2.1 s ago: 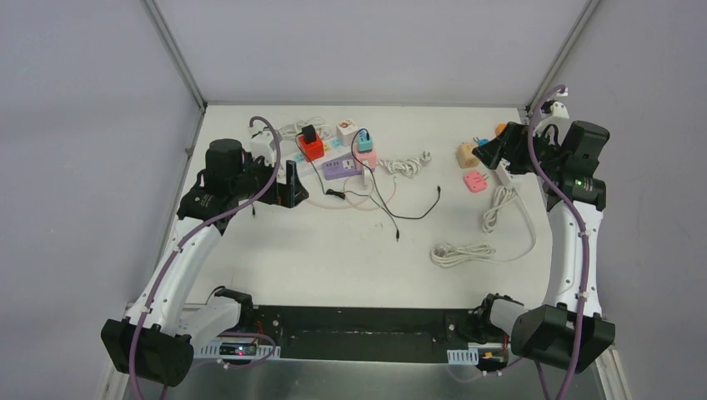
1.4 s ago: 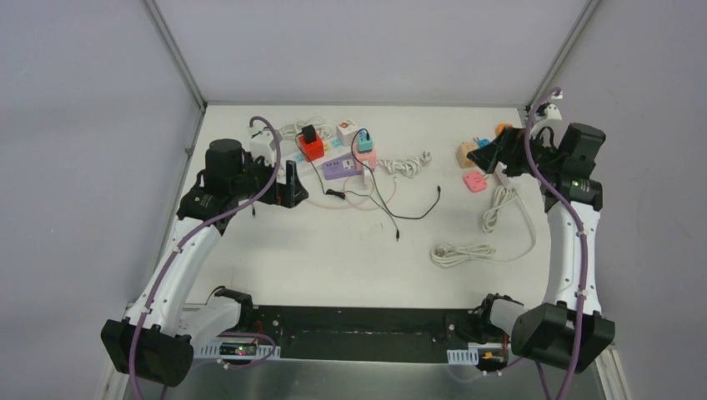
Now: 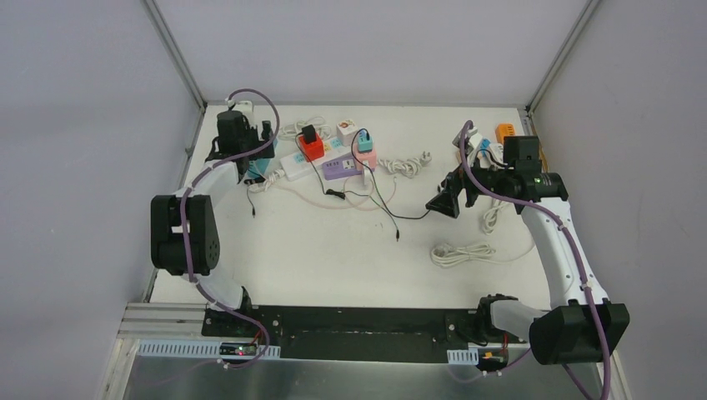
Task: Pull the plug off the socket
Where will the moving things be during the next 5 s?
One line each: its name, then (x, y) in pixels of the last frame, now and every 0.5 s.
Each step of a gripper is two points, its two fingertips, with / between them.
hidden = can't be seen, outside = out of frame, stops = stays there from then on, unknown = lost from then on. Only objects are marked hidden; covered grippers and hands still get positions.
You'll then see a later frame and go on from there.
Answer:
teal power strip: (263, 158) (263, 158) (263, 158) (259, 155) (252, 147) (256, 147) (262, 136) (263, 133) (270, 147) (308, 203) (358, 241)
black plug adapter: (267, 134) (267, 134) (267, 133) (263, 129) (255, 119) (256, 120) (262, 108) (265, 104) (280, 118) (324, 180) (380, 227)
salmon pink charger plug: hidden hidden hidden hidden hidden hidden (263, 115) (262, 114) (269, 127) (309, 185) (365, 228)
robot's left gripper: (239, 144)/(268, 144) (243, 161)/(268, 162) (253, 159)/(266, 160) (248, 156)/(262, 157) (243, 147)/(258, 148) (239, 147)/(255, 146) (244, 133)/(261, 132) (245, 125)/(264, 126) (250, 136)/(270, 138) (295, 194)/(308, 199) (364, 235)/(370, 250)

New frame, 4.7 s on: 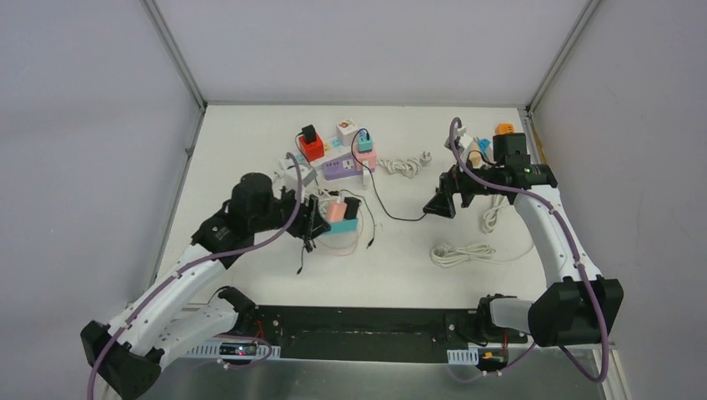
teal power strip: (333, 228) (380, 253) (380, 255) (376, 260) (373, 264) (377, 265) stops
black plug adapter: (351, 208) (405, 243) (404, 246) (400, 249) stops
salmon pink charger plug: (336, 211) (390, 242) (387, 247) (382, 254) stops
robot's left gripper: (322, 215)/(333, 223) (374, 235)/(378, 251) (372, 244)/(375, 259) (361, 250)/(370, 275) (358, 243)/(367, 272) (365, 252)/(371, 280) (371, 253)/(375, 273) stops
robot's right gripper: (423, 209)/(437, 191) (424, 211)/(437, 192) (425, 237)/(428, 209) (417, 263)/(407, 231) (402, 264)/(391, 234) (400, 264)/(391, 239) (395, 260)/(388, 242) (394, 258)/(391, 250) stops

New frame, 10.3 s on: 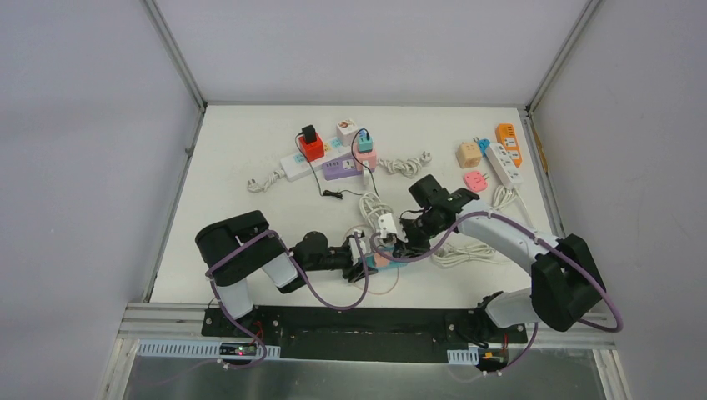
teal power strip: (382, 262) (382, 262) (379, 251) (376, 237) (374, 240) (373, 246) (371, 252) (369, 251) stops
black plug adapter: (402, 248) (404, 238) (408, 192) (413, 142) (409, 143) (404, 153) (399, 163) (392, 148) (393, 123) (434, 91) (493, 64)
salmon pink charger plug: (382, 260) (382, 260) (378, 249) (374, 235) (373, 239) (373, 245) (372, 252) (369, 250) (365, 245) stops
robot's left gripper: (376, 252)/(379, 269) (376, 254)/(379, 271) (374, 246)/(377, 264) (368, 234)/(372, 252) (366, 225)/(371, 243) (367, 243)/(372, 259) (361, 239)/(370, 263) (349, 233)/(359, 259) (346, 235)/(355, 257) (332, 226)/(348, 250) (324, 227)/(342, 249)
robot's right gripper: (399, 258)/(397, 250) (400, 245)/(399, 237) (410, 216)/(411, 207) (410, 141)/(413, 132) (424, 128)/(428, 120) (412, 155)/(416, 149) (397, 165)/(400, 159) (384, 143)/(386, 137) (388, 127)/(390, 120) (428, 95)/(433, 88) (496, 55)/(506, 47)

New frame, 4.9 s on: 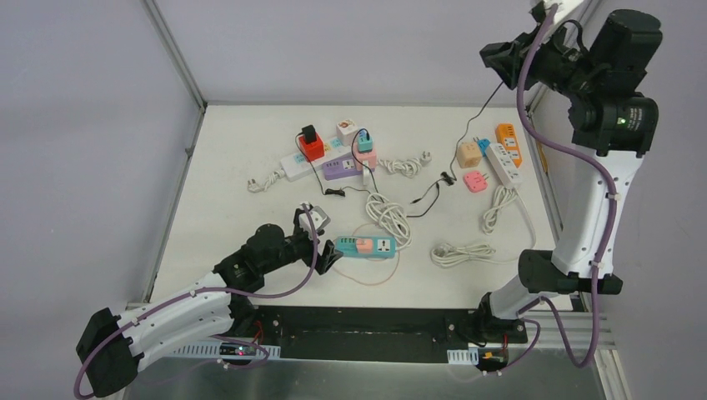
black plug adapter: (493, 55) (496, 115) (478, 173) (477, 192) (478, 196) (478, 196) (478, 196) (478, 196) hidden hidden hidden
robot's left gripper: (325, 227)/(342, 250) (323, 224)/(342, 249) (322, 225)/(342, 249) (322, 225)/(342, 249) (322, 224)/(342, 249) (326, 222)/(348, 246) (341, 221)/(360, 246) (352, 223)/(365, 253) (355, 221)/(366, 253) (353, 218)/(365, 250) (358, 225)/(365, 256)
robot's right gripper: (488, 57)/(497, 50) (497, 107)/(505, 103) (473, 176)/(479, 174) (472, 194)/(478, 193) (477, 190)/(494, 185) (467, 183)/(486, 166) (423, 214)/(429, 189) (422, 232)/(423, 204) (422, 235)/(423, 207) (421, 238)/(420, 210) (420, 240)/(418, 212)

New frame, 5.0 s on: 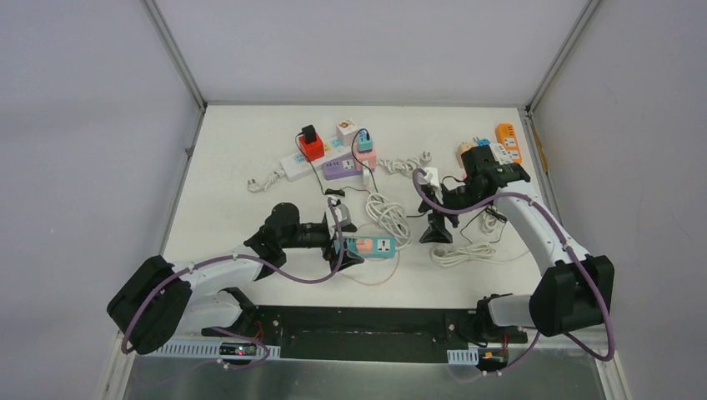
robot's left gripper: (358, 225)/(365, 257) (365, 227)/(369, 257) (370, 231)/(373, 255) (371, 242)/(371, 250) (369, 244)/(370, 252) (371, 241)/(372, 249) (372, 239)/(374, 247) (371, 241)/(373, 249) (375, 243)/(376, 251) stops
robot's right gripper: (420, 240)/(418, 212) (417, 243)/(414, 216) (416, 245)/(413, 217) (416, 246)/(412, 219) (410, 252)/(406, 226) (393, 259)/(389, 233) (386, 261)/(382, 235) (385, 256)/(382, 240) (388, 256)/(385, 241) stops

